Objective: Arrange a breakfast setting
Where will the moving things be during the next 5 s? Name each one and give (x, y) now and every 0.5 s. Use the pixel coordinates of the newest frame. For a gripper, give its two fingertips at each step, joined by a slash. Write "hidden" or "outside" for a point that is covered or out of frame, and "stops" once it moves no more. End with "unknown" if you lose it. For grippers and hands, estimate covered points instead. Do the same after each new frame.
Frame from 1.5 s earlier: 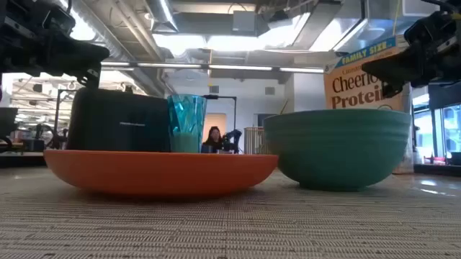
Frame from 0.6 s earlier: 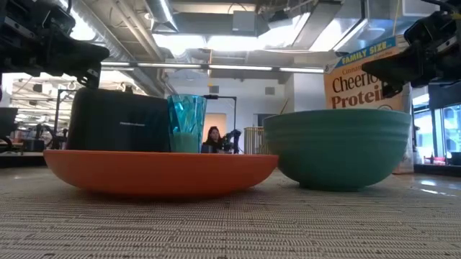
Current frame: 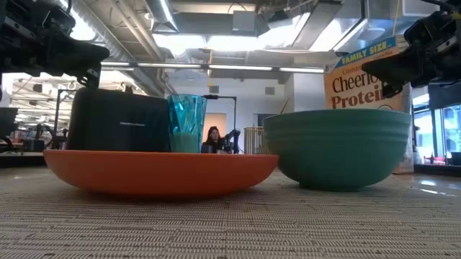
robot's left gripper: (107, 52)/(107, 52) (107, 52)/(107, 52) (107, 52)/(107, 52) (107, 52)/(107, 52) (107, 40)/(107, 40) (117, 19)/(117, 19) outside (170, 9)/outside (185, 22)/(186, 11) (186, 16)/(187, 6) (187, 14)/(188, 4)
robot's right gripper: (366, 68)/(366, 68) (366, 68)/(366, 68) (356, 75)/(356, 75) (355, 77)/(355, 77) (359, 79)/(359, 79) (354, 67)/(354, 67) outside outside/(355, 7) (373, 29)/(386, 33) (380, 48)/(389, 47) (384, 50)/(385, 50)

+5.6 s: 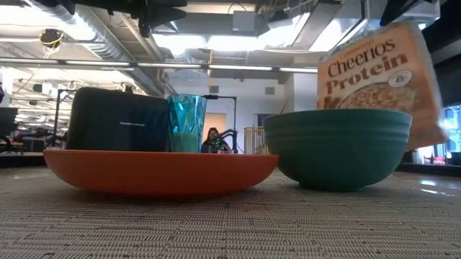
Cheerios cereal box: (380, 95) (405, 135) (406, 158) (405, 160) (405, 160) (405, 160) (405, 160) (405, 160) (405, 160) (404, 159) (394, 157)
robot's left gripper: (187, 13)/(188, 4) (187, 13)/(187, 4) (189, 18)/(189, 10) (198, 19)/(198, 10) (198, 29)/(198, 19) (197, 34)/(198, 24) (196, 37)/(197, 28) (199, 40)/(200, 32) (253, 47)/(254, 39) (301, 78)/(305, 71) (318, 107)/(323, 102)
robot's right gripper: (381, 26)/(381, 26) (390, 40)/(390, 40) (394, 82)/(418, 82) (361, 114)/(380, 116) (353, 131)/(369, 130) (346, 130)/(361, 131) (346, 128)/(361, 128) (365, 116)/(386, 119) (403, 112)/(432, 113) (440, 115)/outside (422, 145)/(453, 150)

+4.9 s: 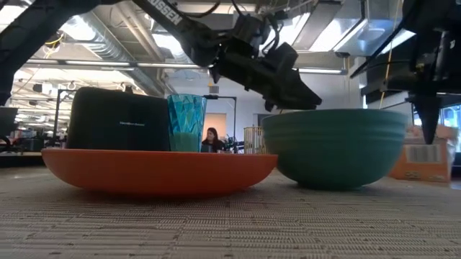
Cheerios cereal box: (398, 156) (379, 159) (362, 158) (358, 158) (357, 158) (353, 158) (352, 158) (351, 158) (350, 156) (342, 144) (346, 132)
green bowl: (334, 147) (328, 147) (328, 147) (328, 147) (328, 147) (321, 147) stops
orange plate: (159, 172) (158, 172) (158, 172) (158, 172) (158, 172) (149, 172) stops
robot's left gripper: (317, 105)/(322, 100) (315, 111)/(321, 107) (314, 113)/(320, 110) (311, 118)/(317, 116) (307, 134)/(313, 133) (301, 145)/(306, 145) (298, 149)/(302, 150) (298, 149)/(302, 151) (295, 143)/(299, 145) (290, 104)/(294, 103) (285, 73)/(289, 71)
robot's right gripper: (429, 148)/outside (406, 139)/(435, 146) (375, 134)/(398, 142) (390, 139)/(417, 145) (390, 137)/(414, 143) (384, 157)/(407, 166) (390, 165)/(415, 172) (400, 170)/(405, 171) (397, 160)/(398, 161) (395, 134)/(395, 134) (392, 114)/(392, 114)

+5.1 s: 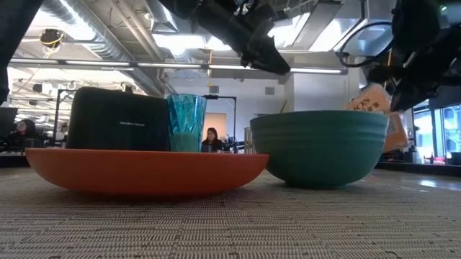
Cheerios cereal box: (348, 129) (339, 88) (330, 46) (321, 4) (311, 0) (306, 0) (306, 0) (306, 0) (304, 0) (301, 0) (318, 0)
robot's left gripper: (285, 71)/(289, 69) (273, 42)/(278, 37) (254, 21)/(260, 13) (255, 16)/outside outside outside outside outside outside outside outside
robot's right gripper: (392, 110)/(392, 110) (365, 51)/(365, 51) outside outside outside outside outside outside outside outside outside

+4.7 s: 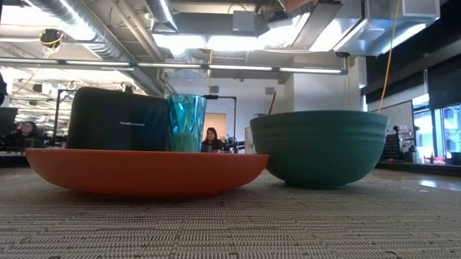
Cheerios cereal box: (300, 0) (330, 0) (359, 0) (373, 11) (384, 26) (415, 32) (412, 35) (394, 33) (382, 30) (373, 29) (368, 30)
green bowl: (320, 147) (320, 147) (320, 147) (320, 147) (320, 147) (322, 147) (312, 148) (292, 148) stops
robot's left gripper: outside (243, 20)/(247, 5) outside outside outside stops

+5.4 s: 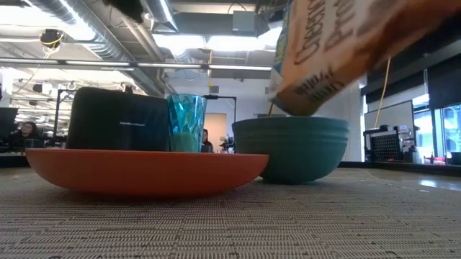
Cheerios cereal box: (360, 32) (364, 32) (364, 33) (365, 33) (364, 32) (360, 31) (351, 28) (345, 28) (340, 27) (349, 30) (359, 32)
robot's left gripper: (141, 24)/(141, 15) (128, 77)/(126, 70) (121, 115)/(117, 109) (112, 133)/(107, 128) (114, 133)/(111, 127) stops

